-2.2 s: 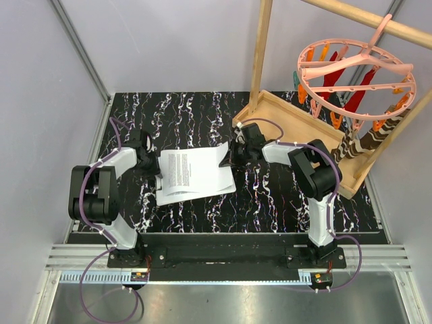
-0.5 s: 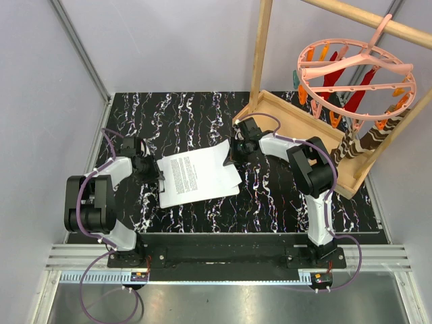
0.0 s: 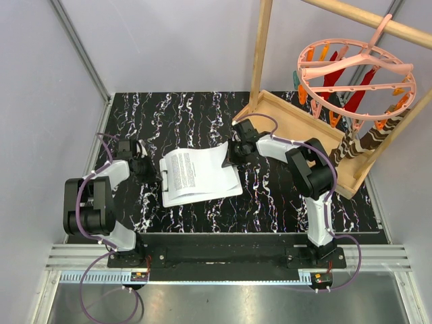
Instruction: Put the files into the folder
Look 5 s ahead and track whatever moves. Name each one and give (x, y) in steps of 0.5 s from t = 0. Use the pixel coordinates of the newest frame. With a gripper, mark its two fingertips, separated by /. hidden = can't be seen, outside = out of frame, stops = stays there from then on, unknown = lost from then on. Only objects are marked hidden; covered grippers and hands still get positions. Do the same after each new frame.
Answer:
robot's left gripper: (162, 178)/(162, 178) (157, 177)/(166, 173) (159, 179)/(170, 177) (161, 180)/(168, 178) (162, 180)/(169, 179) (168, 178)/(168, 178) (163, 178)/(172, 176) (161, 175)/(171, 174) (164, 178)/(168, 177) stops

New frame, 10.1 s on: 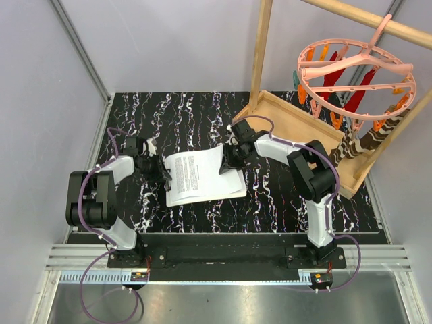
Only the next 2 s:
robot's left gripper: (167, 179)/(170, 178) (166, 179)/(170, 178) (156, 176)/(175, 170) (169, 157)/(189, 155) (183, 129)/(202, 134)
robot's right gripper: (220, 173)/(224, 174) (220, 172)/(221, 172) (216, 172)/(225, 173) (235, 157)/(257, 154) (262, 144)/(285, 139)

